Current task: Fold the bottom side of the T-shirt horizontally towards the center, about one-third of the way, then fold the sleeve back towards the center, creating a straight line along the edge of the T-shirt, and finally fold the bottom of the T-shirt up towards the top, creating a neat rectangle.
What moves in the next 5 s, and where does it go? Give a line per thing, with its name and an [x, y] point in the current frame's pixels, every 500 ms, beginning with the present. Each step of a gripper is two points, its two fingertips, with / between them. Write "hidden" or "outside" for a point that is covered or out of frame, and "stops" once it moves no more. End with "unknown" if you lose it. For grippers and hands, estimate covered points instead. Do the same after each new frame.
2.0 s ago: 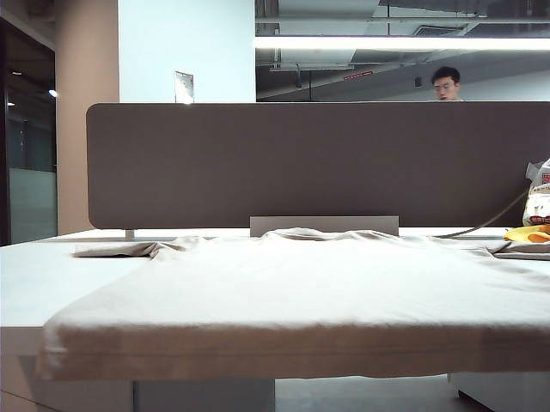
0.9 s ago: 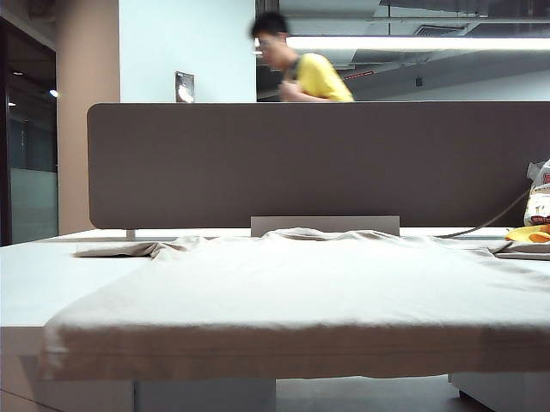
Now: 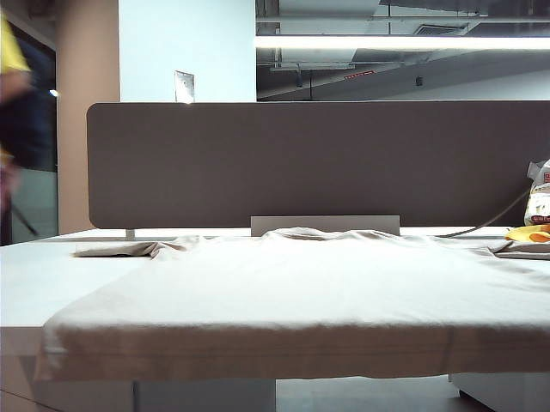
beige T-shirt: [316, 305] [316, 305] [316, 305] [316, 305] [316, 305] [316, 305] [316, 305] [318, 303] [324, 292] [327, 261] [333, 245]
robot's left gripper: outside outside [3, 211]/[5, 210] [46, 305]/[69, 293] [22, 342]/[73, 315] [23, 362]/[74, 336] [55, 359]/[80, 344] [73, 346]/[76, 345] [120, 278]/[122, 276] [122, 229]/[124, 228] [126, 206]/[128, 205]

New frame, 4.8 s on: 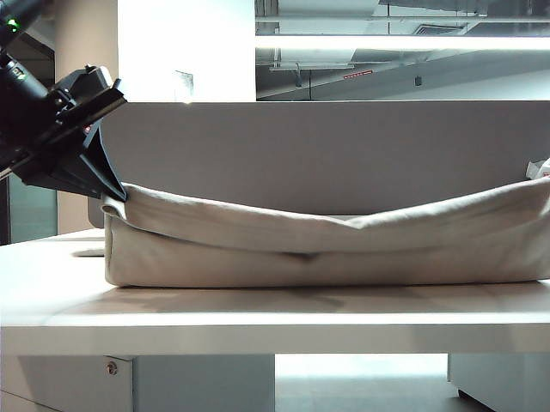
beige T-shirt: [331, 242] [335, 249] [336, 247] [335, 250] [331, 257] [328, 257] [327, 257] [325, 257] [325, 259] [324, 263] [319, 271]
robot's left gripper: [123, 199]/[125, 198] [137, 208]/[139, 207] [153, 224]/[155, 224] [154, 220]/[155, 219] [132, 234]/[173, 222] [120, 264]/[167, 245] [135, 263]/[168, 251] [135, 269]/[166, 258] [148, 268]/[149, 268] [126, 288]/[127, 287] [96, 277]/[98, 276]
robot's right gripper: outside [535, 198]/[538, 200] [519, 204]/[521, 206] [491, 215]/[494, 217] [483, 207]/[517, 231] [512, 255]/outside [492, 257]/[527, 274] [493, 260]/[519, 271] [506, 266]/[510, 268] [528, 277]/[531, 278] outside

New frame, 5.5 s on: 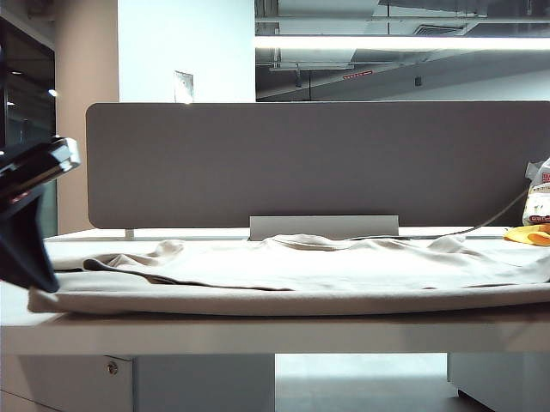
beige T-shirt: [304, 279] [301, 285] [298, 291] stops
robot's left gripper: [50, 292]/[53, 291] [33, 305]/[35, 304] [14, 306]/[77, 281] [33, 242]/[90, 223] [45, 219]/[95, 205] [21, 239]/[71, 232] [14, 245]/[63, 240] [14, 269]/[62, 264] [16, 269]/[59, 265] [32, 269]/[44, 268] [50, 267]/[52, 267]

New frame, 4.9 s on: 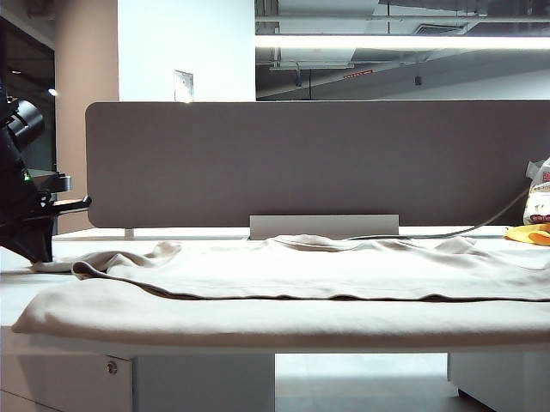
beige T-shirt: [297, 295] [301, 293] [304, 291] [305, 293] [305, 294] [305, 294] [305, 294] [305, 294] [305, 294] [305, 294] [311, 288]
robot's left gripper: [47, 267]/[49, 267] [120, 228]/[122, 228] [188, 203]/[189, 203] [225, 202]/[227, 202] [222, 220]/[264, 199] [206, 225]/[247, 209] [161, 164]/[195, 150] [62, 250]/[106, 231] [9, 288]/[76, 270] [17, 331]/[82, 314] [71, 304]/[74, 303]
robot's right gripper: outside [541, 228]/[544, 229] [488, 222]/[490, 223] [414, 221]/[416, 222] [392, 208]/[439, 230] [382, 204]/[410, 218] [427, 191]/[457, 205] outside outside outside outside

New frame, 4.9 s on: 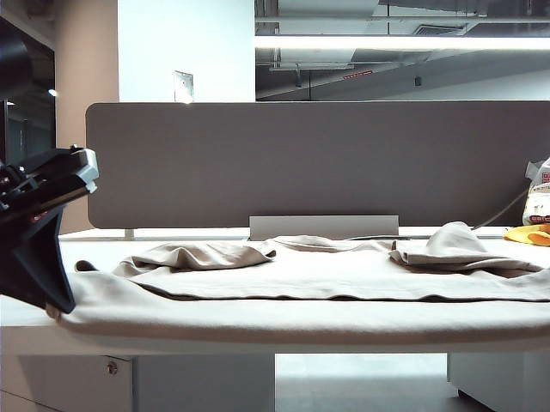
beige T-shirt: [310, 292] [315, 271] [332, 237] [337, 229] [342, 235] [340, 237] [335, 253] stops
robot's left gripper: [66, 310]/[69, 309] [115, 223]/[118, 222] [151, 170]/[152, 169] [150, 185]/[152, 185] [177, 203]/[178, 202] [178, 206]/[181, 206] [142, 198]/[184, 198] [134, 144]/[140, 144] [75, 145]/[79, 144] outside outside
robot's right gripper: outside outside [538, 177]/[540, 177] [496, 170]/[498, 171] [471, 183]/[472, 183] [465, 188]/[470, 190] [448, 180]/[486, 191] [473, 165]/[474, 166] [518, 173]/[520, 174] outside outside

